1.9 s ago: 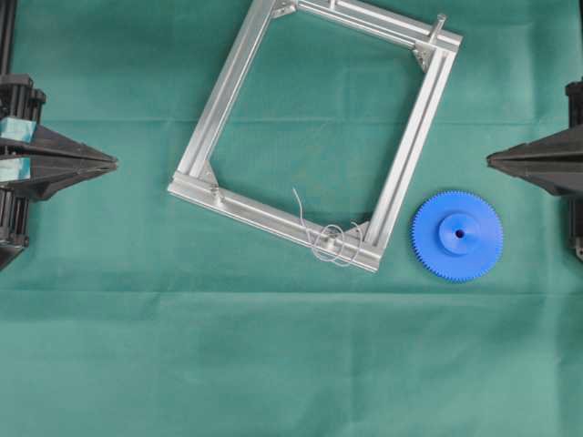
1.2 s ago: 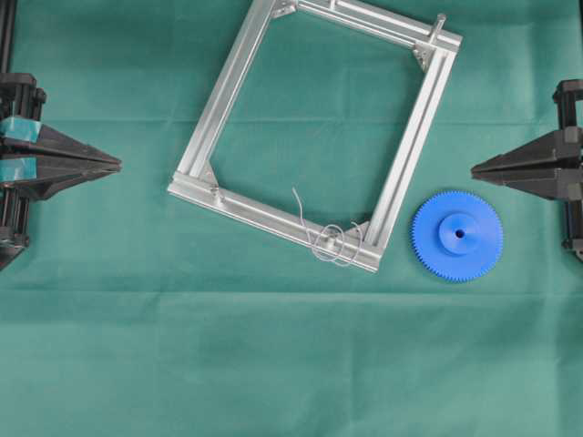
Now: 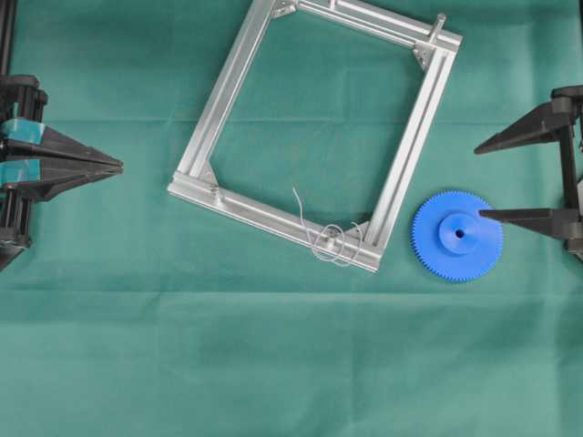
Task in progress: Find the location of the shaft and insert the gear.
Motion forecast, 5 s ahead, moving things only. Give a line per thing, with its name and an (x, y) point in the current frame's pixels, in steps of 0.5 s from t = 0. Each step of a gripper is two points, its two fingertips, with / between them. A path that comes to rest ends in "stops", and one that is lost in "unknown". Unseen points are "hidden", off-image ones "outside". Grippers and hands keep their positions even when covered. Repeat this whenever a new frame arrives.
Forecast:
blue plastic gear: (457, 236) (457, 236) (457, 236) (457, 236) (457, 236) (457, 236) (456, 233) (454, 225) (427, 223) (371, 234) (331, 255)
robot's right gripper: (480, 225)/(476, 152) (486, 238)/(492, 176) (475, 246)/(484, 187) (459, 257)/(468, 200) (452, 260)/(462, 206) (452, 262)/(462, 209) (452, 256)/(460, 215) (453, 249)/(461, 205) (430, 242)/(439, 195) (355, 260)/(364, 212) (318, 282)/(326, 234)

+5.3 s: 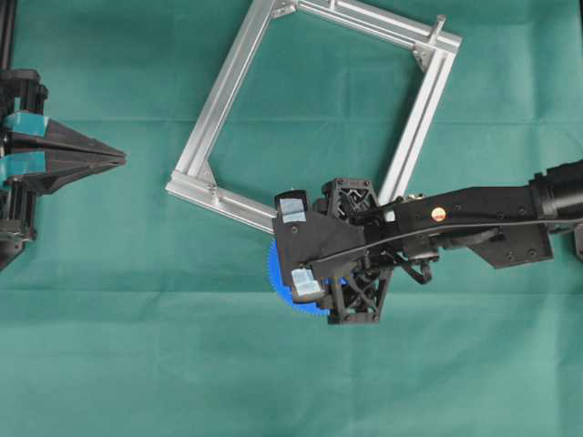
blue plastic gear: (316, 268) (331, 216) (338, 219) (330, 235) (331, 235) (331, 236) (330, 237) stops
robot's left gripper: (109, 163)/(108, 163) (109, 163)/(109, 163) (109, 163)/(109, 163) (108, 163)/(108, 163) (108, 163)/(108, 163) (108, 163)/(108, 163) (109, 163)/(109, 163) (110, 165)/(110, 165) (108, 166)/(108, 167) (91, 164)/(91, 165) (89, 163)/(89, 164)
robot's right gripper: (310, 289)/(315, 240) (332, 223)/(343, 177) (334, 254)/(342, 207) (324, 258)/(331, 211) (326, 253)/(334, 206) (328, 255)/(336, 208) (326, 255)/(334, 209) (333, 245)/(342, 187) (414, 216)/(421, 150) (492, 204)/(496, 136) (511, 204)/(514, 156)

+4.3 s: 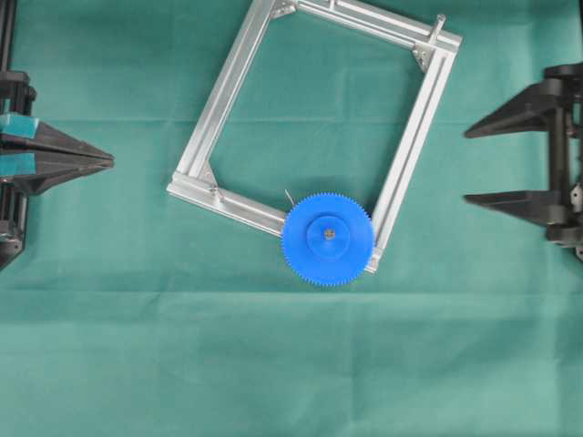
robot's right gripper: (464, 206)/(470, 139) (510, 204)/(514, 144) (500, 203)/(500, 176) (491, 205)/(490, 182) (484, 205)/(483, 183) stops

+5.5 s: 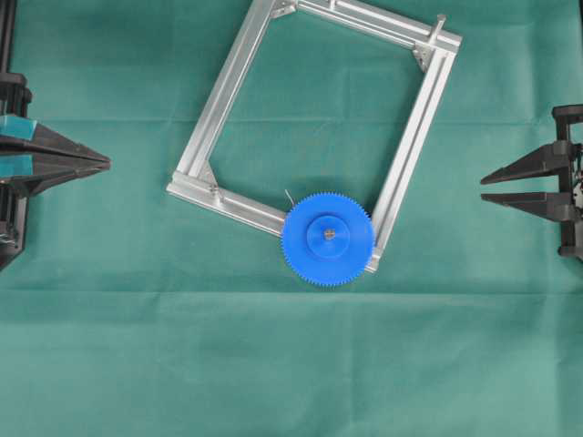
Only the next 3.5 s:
robot's right gripper: (482, 204)/(482, 182) (482, 204)/(482, 181) (482, 204)/(482, 181) (482, 204)/(482, 181) (470, 204)/(470, 181) (462, 209)/(461, 186) stops

